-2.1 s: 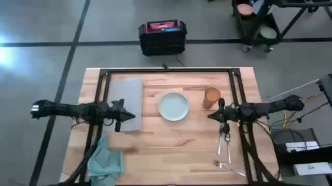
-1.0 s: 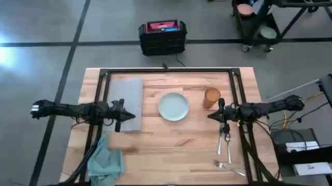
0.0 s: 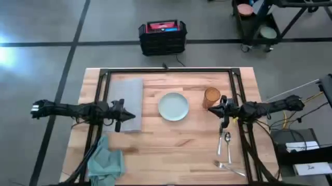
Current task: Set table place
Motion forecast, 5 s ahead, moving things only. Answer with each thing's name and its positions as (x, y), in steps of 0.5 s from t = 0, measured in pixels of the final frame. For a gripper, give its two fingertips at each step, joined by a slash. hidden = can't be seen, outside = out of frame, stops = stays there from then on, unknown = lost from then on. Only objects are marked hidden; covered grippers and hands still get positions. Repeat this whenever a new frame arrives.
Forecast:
pale round plate: (173, 106) (173, 106) (173, 106) (173, 105) (173, 102) (172, 98) (171, 93) stops
amber plastic cup: (211, 98) (210, 98) (208, 97) (208, 97) (208, 97) (208, 97) (208, 97) (208, 97) (209, 93) (210, 90) (210, 90)
left gripper: (135, 116)/(135, 117) (137, 112)/(137, 113) (138, 108)/(138, 109) (141, 112)/(141, 113) (145, 120)/(145, 121) (146, 120)/(146, 121) (148, 120)/(148, 121) (149, 118)/(149, 119) (149, 117)/(149, 118) (140, 117)/(140, 118) (136, 120)/(136, 122)
right gripper: (208, 108)/(208, 110) (198, 108)/(198, 109) (187, 107)/(187, 108) (180, 112)/(180, 114) (173, 117)/(173, 118) (178, 116)/(178, 117) (184, 115)/(184, 117) (196, 114)/(196, 115) (203, 108)/(203, 109) (200, 108)/(200, 109) (193, 113)/(193, 115)

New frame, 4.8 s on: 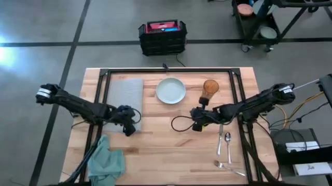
gray woven placemat: (125, 105) (135, 117) (147, 132) (147, 132) (147, 132) (146, 130) (150, 128) (154, 123) (155, 121) stops
left gripper: (130, 116)/(130, 117) (144, 127)/(144, 129) (155, 141)/(155, 142) (141, 143)/(142, 148) (126, 146)/(129, 154) (132, 145)/(136, 150) (146, 140)/(148, 142) (151, 137)/(152, 139) (153, 137)/(154, 138) (153, 139)/(154, 141) (154, 141)/(155, 142)
right gripper: (197, 111)/(197, 113) (189, 116)/(189, 118) (184, 122)/(184, 124) (176, 131)/(176, 136) (168, 139)/(168, 147) (166, 144)/(166, 146) (166, 145)/(166, 146) (172, 143)/(172, 145) (175, 136)/(173, 143) (173, 131)/(171, 136) (172, 128)/(171, 130)

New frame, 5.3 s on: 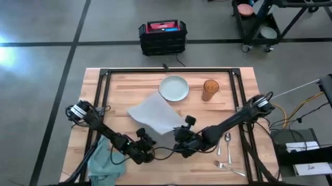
gray woven placemat: (157, 120) (160, 129) (163, 133) (166, 135) (166, 137) (167, 137) (169, 139) (170, 140) stops
left gripper: (155, 142)/(156, 143) (145, 150)/(146, 151) (139, 153)/(140, 154) (136, 151)/(137, 152) (139, 153)/(140, 155) (139, 153)/(140, 155) (138, 148)/(139, 150) (140, 146)/(141, 147) (143, 144)/(144, 145) (146, 144)/(147, 149) (139, 146)/(140, 154)
right gripper: (174, 128)/(173, 129) (189, 135)/(189, 137) (195, 144)/(194, 146) (197, 150)/(196, 152) (196, 146)/(194, 150) (195, 138)/(193, 141) (195, 140)/(194, 142) (195, 141)/(194, 144) (195, 142)/(194, 145) (192, 142)/(191, 146) (191, 142)/(190, 147)

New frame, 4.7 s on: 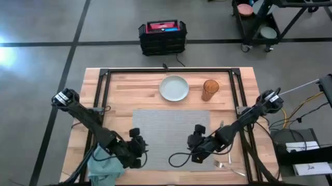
teal cloth napkin: (105, 163) (105, 163) (105, 163) (105, 163) (111, 161) (135, 152) (138, 150) (138, 150) (137, 150) (146, 144) (158, 131)
left gripper: (148, 144)/(148, 151) (132, 148)/(134, 156) (119, 152)/(122, 159) (121, 152)/(122, 154) (126, 145)/(127, 146) (138, 128)/(139, 129) (141, 127)/(141, 128) (142, 127)/(142, 128) (142, 127)/(142, 128) (139, 118)/(139, 119) (134, 103)/(135, 104)
right gripper: (191, 142)/(190, 146) (191, 142)/(189, 148) (191, 142)/(189, 149) (190, 141)/(187, 149) (185, 140)/(183, 150) (173, 137)/(173, 149) (169, 132)/(168, 143) (161, 131)/(162, 140) (160, 134)/(161, 137) (174, 130)/(174, 132) (192, 122)/(192, 123)

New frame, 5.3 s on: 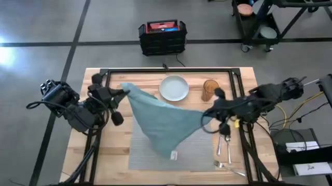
teal cloth napkin: (167, 119) (171, 104) (172, 93) (170, 90) (168, 89) (167, 97) (165, 116) (164, 131) (162, 137) (161, 140) (161, 141)
left gripper: (130, 90)/(130, 91) (130, 82)/(131, 83) (131, 76)/(132, 77) (130, 75)/(131, 76) (130, 73)/(131, 74) (134, 89)/(134, 90) (133, 128)/(133, 129) (131, 157)/(131, 158) (128, 169)/(129, 170) (126, 172)/(127, 174) (127, 160)/(130, 167)
right gripper: (204, 114)/(204, 115) (212, 93)/(212, 94) (217, 80)/(217, 81) (216, 77)/(216, 78) (212, 74)/(212, 75) (206, 88)/(206, 90) (201, 125)/(201, 127) (198, 153)/(198, 155) (196, 166)/(196, 168) (195, 172)/(195, 174) (195, 166)/(193, 174)

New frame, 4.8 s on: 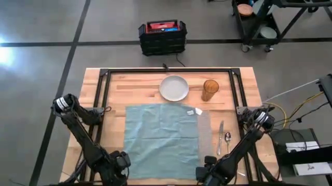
left gripper: (123, 171)/(126, 176) (131, 147)/(136, 154) (131, 137)/(134, 146) (132, 134)/(135, 142) (141, 136)/(142, 145) (151, 140)/(152, 149) (140, 162)/(141, 170) (126, 176)/(127, 185) (126, 176)/(127, 183) (126, 177)/(127, 181) (126, 177)/(126, 179)
right gripper: (198, 171)/(197, 178) (190, 160)/(189, 169) (183, 140)/(183, 149) (190, 132)/(190, 141) (189, 139)/(190, 148) (186, 149)/(189, 159) (188, 165)/(192, 176) (193, 174)/(194, 182) (191, 175)/(192, 182) (191, 177)/(192, 180) (193, 177)/(193, 178)

